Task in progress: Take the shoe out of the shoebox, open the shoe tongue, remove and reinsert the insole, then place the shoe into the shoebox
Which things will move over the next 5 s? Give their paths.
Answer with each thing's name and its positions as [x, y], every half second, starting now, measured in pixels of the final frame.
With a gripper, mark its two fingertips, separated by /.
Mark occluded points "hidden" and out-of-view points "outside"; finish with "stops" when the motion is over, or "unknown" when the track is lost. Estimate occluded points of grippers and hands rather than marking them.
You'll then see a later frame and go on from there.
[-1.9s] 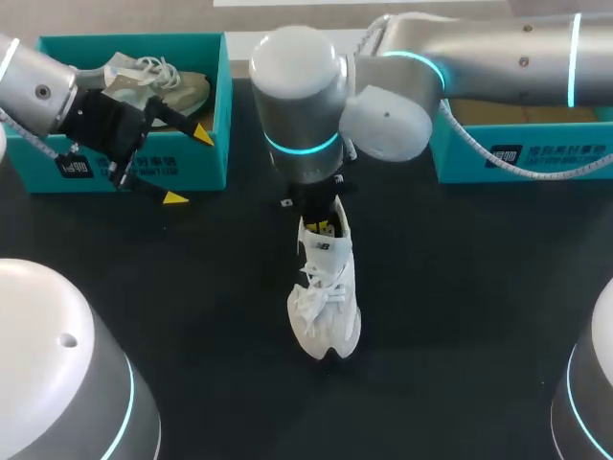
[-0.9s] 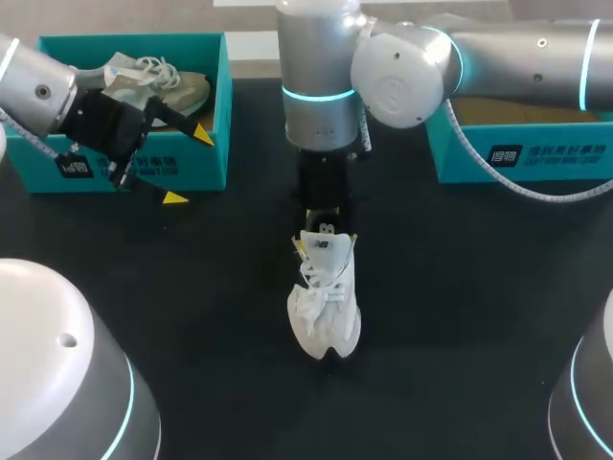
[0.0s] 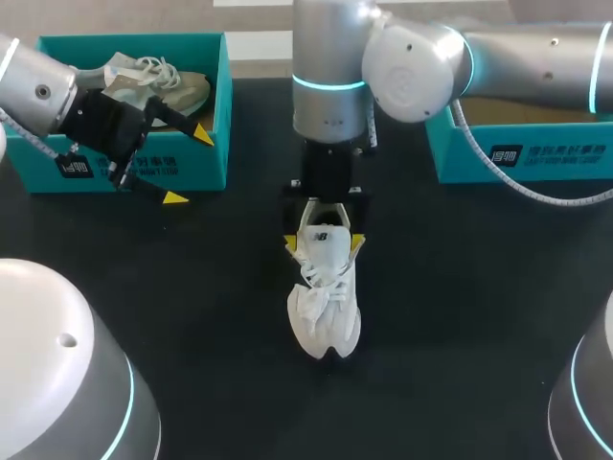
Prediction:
robot's right gripper: [297, 253]/[347, 252] [301, 246]/[354, 248] [304, 255]/[350, 259] [318, 250]/[334, 251] [325, 245]/[336, 246] [312, 223]/[348, 213] [299, 221]/[335, 192] [307, 219]/[329, 179] [322, 223]/[321, 184] [325, 216]/[324, 198] [328, 212]/[328, 203]

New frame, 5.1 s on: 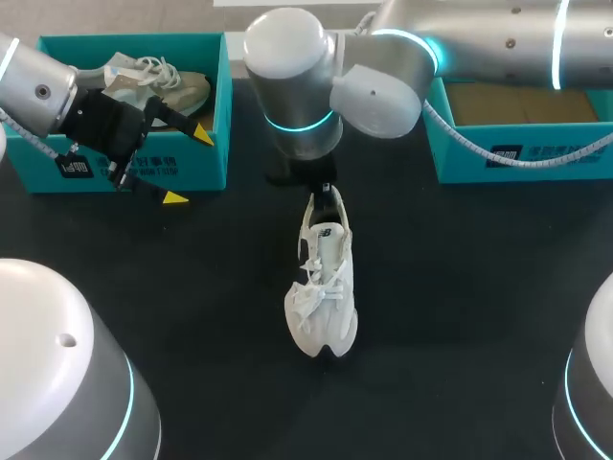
white and black sneaker: [323, 277] [302, 247] [326, 208] [355, 170] [402, 140] [473, 111] [498, 102] [515, 101] [559, 93] [604, 86] [608, 90]
robot's right gripper: [329, 209]/[329, 203] [317, 180]/[317, 175] [326, 118]/[326, 113] [334, 100]/[334, 94] [370, 73]/[369, 67] [455, 44]/[453, 39] [468, 41]/[467, 36] [470, 40]/[469, 36] [531, 25]/[530, 21] [604, 34]/[603, 29] outside

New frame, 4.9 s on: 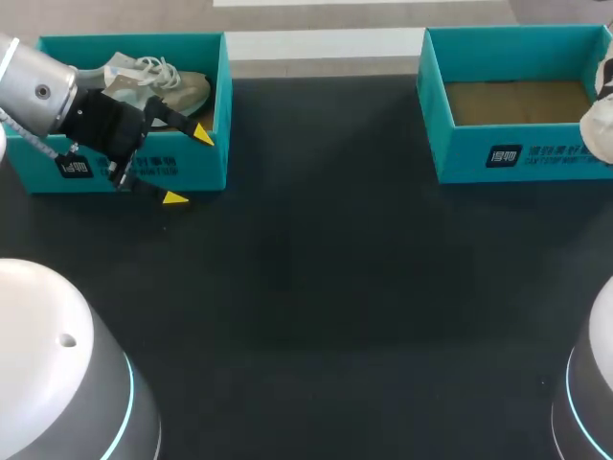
white and black sneaker: [611, 92] [586, 81] [557, 59] [552, 58] [550, 64] [548, 87] [543, 108] [541, 125] stops
robot's right gripper: outside outside outside outside outside outside outside outside [611, 138]/outside [605, 125]/outside [596, 97]/outside

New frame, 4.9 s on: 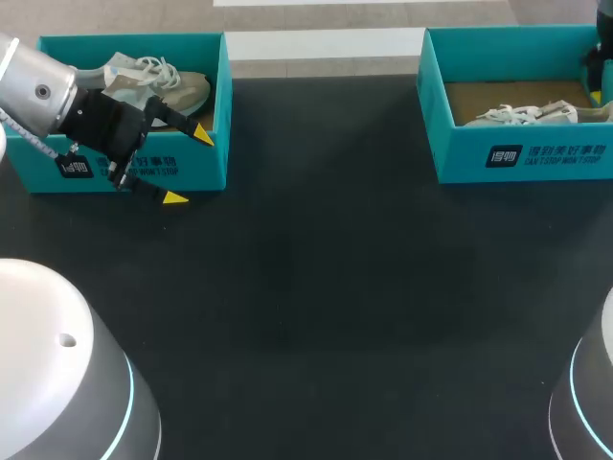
robot's left gripper: [209, 151]/[187, 201] [209, 151]/[188, 201] [205, 149]/[183, 198] [159, 117]/[127, 157] [147, 108]/[106, 140] [119, 73]/[78, 90] [109, 76]/[63, 75] [112, 66]/[64, 67] [101, 51]/[55, 55] [83, 63]/[61, 66] [72, 73]/[50, 73]
robot's right gripper: [599, 103]/outside [589, 70]/outside [588, 60]/outside stops

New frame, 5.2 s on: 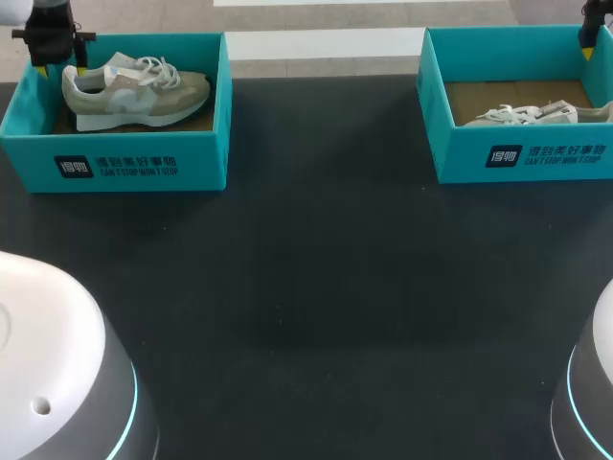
beige sneaker: [134, 94] [134, 94] [134, 94] [134, 91] [127, 68] [113, 31] [107, 27] [116, 42] [165, 77] [190, 99] [188, 102]
robot's left gripper: [78, 79]/[49, 78] [81, 91]/[52, 90] [83, 98]/[54, 97] [80, 102]/[63, 102] [65, 84]/[58, 83] [45, 39]/[37, 39] [38, 39]/[30, 38] [33, 51]/[24, 51] [76, 76]/[67, 76] [107, 109]/[98, 108] [106, 111]/[97, 109]

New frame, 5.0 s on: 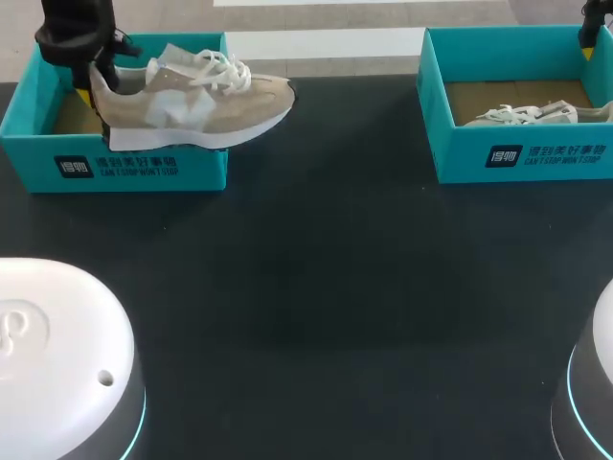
beige sneaker: [188, 102] [245, 143] [326, 178] [370, 223] [371, 253] [363, 277] [359, 281] stops
robot's left gripper: [106, 111]/[97, 109] [152, 151]/[142, 149] [224, 185]/[214, 184] [275, 217]/[266, 215] [280, 251]/[271, 250] [274, 277]/[265, 276] [278, 290]/[264, 287] [303, 274]/[250, 276] [268, 254]/[214, 268] [243, 241]/[193, 267] [221, 225]/[188, 264]

